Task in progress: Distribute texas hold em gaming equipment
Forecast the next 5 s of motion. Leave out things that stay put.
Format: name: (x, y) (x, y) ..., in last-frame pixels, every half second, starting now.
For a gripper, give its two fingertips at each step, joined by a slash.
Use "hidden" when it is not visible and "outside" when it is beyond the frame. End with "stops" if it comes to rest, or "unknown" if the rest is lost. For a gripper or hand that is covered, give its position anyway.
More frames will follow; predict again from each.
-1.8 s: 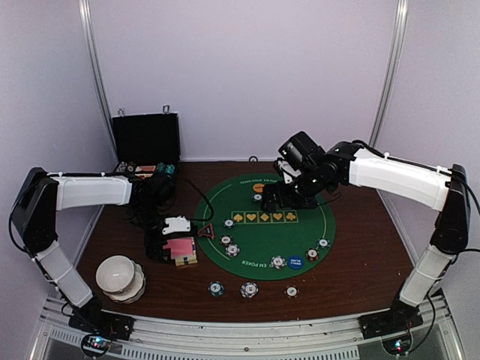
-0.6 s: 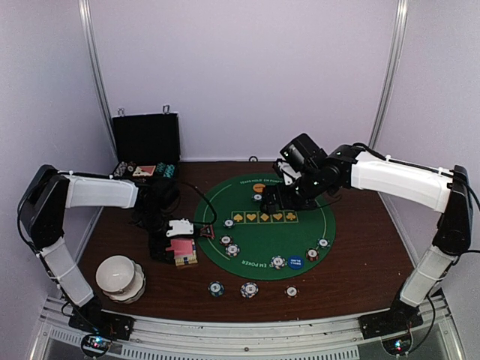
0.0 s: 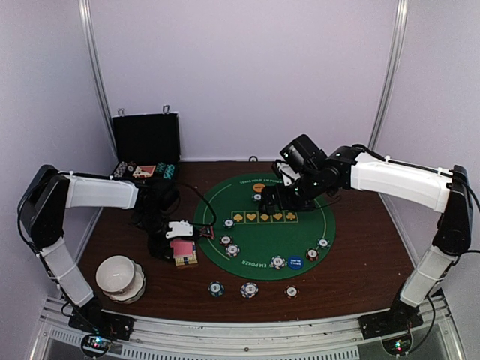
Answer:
red-backed card deck: (180, 248) (180, 248) (181, 234) (183, 222) (185, 218) (185, 218) (185, 218) (184, 213) (184, 214) stops
red-backed playing card: (180, 247) (180, 247) (181, 232) (183, 220) (185, 216) (185, 217) (185, 216) (184, 211) (184, 212) stops
robot's left gripper: (171, 243)/(171, 260) (171, 243)/(171, 259) (170, 232)/(170, 249) (175, 217)/(176, 234) (176, 216)/(177, 233) (176, 215)/(178, 233) (177, 215)/(178, 232) (180, 204)/(184, 230) (184, 206)/(186, 229) (181, 211)/(181, 233) (180, 210)/(181, 236)
robot's right gripper: (259, 211)/(288, 209) (258, 211)/(286, 210) (249, 208)/(275, 211) (219, 211)/(239, 223) (200, 208)/(214, 222) (192, 210)/(203, 222) (185, 211)/(189, 219) (183, 210)/(185, 214) stops

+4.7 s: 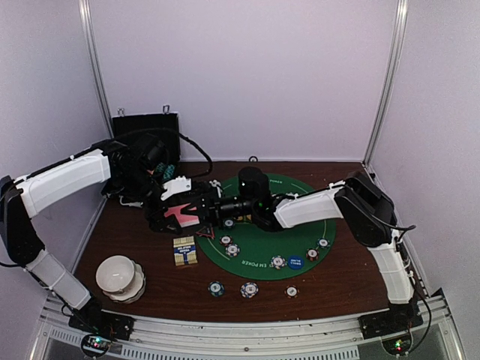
robot's right gripper: (183, 212)/(184, 216) (183, 214)/(184, 218) (183, 214)/(184, 218) (183, 216)/(189, 228) (182, 216)/(190, 228) (189, 216)/(197, 226) (191, 216)/(201, 228) (182, 217)/(190, 228) (187, 217)/(194, 226) (193, 216)/(200, 224) (200, 217)/(204, 222)

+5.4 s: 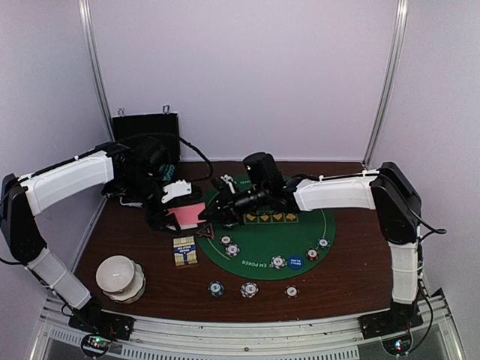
red-backed playing card: (191, 214) (209, 203) (213, 201) (212, 212) (214, 217) stops
red-backed playing card: hidden (177, 213) (177, 213) (176, 212) (177, 212) (178, 211) (179, 210) (179, 210) (180, 209) (184, 209) (192, 209)
robot's right gripper: (200, 217)/(201, 218) (219, 207)/(219, 207) (217, 200)/(217, 200) (216, 211)/(220, 213) (216, 202)/(235, 211) (206, 197)/(222, 211) (190, 201)/(203, 216) (181, 205)/(193, 220) (176, 208)/(186, 220) (187, 208)/(196, 220) (193, 207)/(199, 214)

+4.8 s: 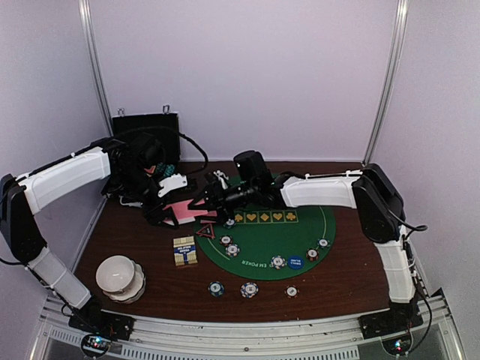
red-backed playing card: (190, 209) (196, 210) (208, 202) (244, 181) (267, 174) (270, 181) (270, 187) hidden hidden hidden hidden
robot's right gripper: (190, 207)/(198, 216) (197, 208)/(201, 214) (208, 201)/(208, 201) (247, 180)/(248, 180) (271, 176)/(271, 176) (272, 174)/(275, 177) (274, 176)/(291, 184) (265, 158)/(287, 167) (221, 196)/(241, 210) (195, 205)/(210, 217) (183, 202)/(195, 217)

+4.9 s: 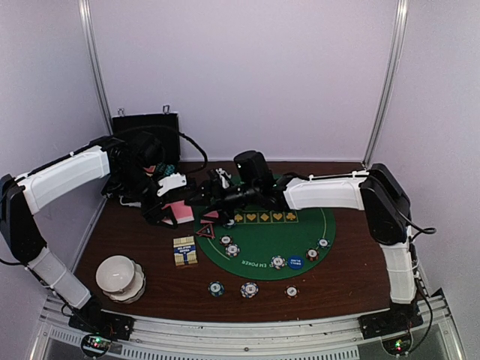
red-backed playing card: (178, 210) (179, 209) (186, 208) (193, 208) (202, 202) (237, 210) (278, 236) (290, 246) stops
robot's right gripper: (185, 203)/(198, 217) (176, 208)/(187, 221) (187, 206)/(195, 216) (199, 207)/(203, 213) (208, 200)/(208, 201) (245, 198)/(245, 198) (285, 228)/(285, 228) (297, 237)/(303, 239) (282, 207)/(297, 213) (216, 202)/(231, 214) (186, 200)/(198, 215)

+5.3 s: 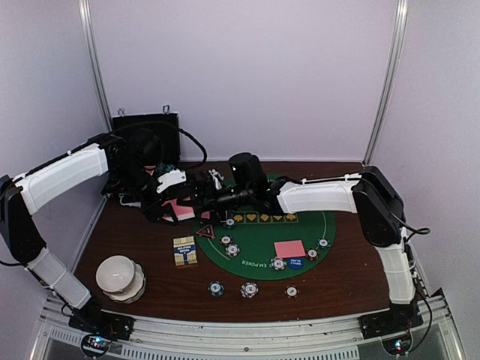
red-backed playing card: (179, 207) (179, 208) (190, 207) (199, 204) (209, 199) (212, 200) (214, 201) (216, 203) (215, 211) stops
robot's right gripper: (178, 203)/(189, 218) (180, 207)/(190, 220) (193, 206)/(198, 213) (202, 202)/(202, 202) (218, 193)/(218, 193) (225, 193)/(225, 193) (221, 199)/(221, 199) (219, 200)/(220, 201) (214, 200)/(229, 207) (214, 181)/(233, 193) (193, 197)/(209, 211)

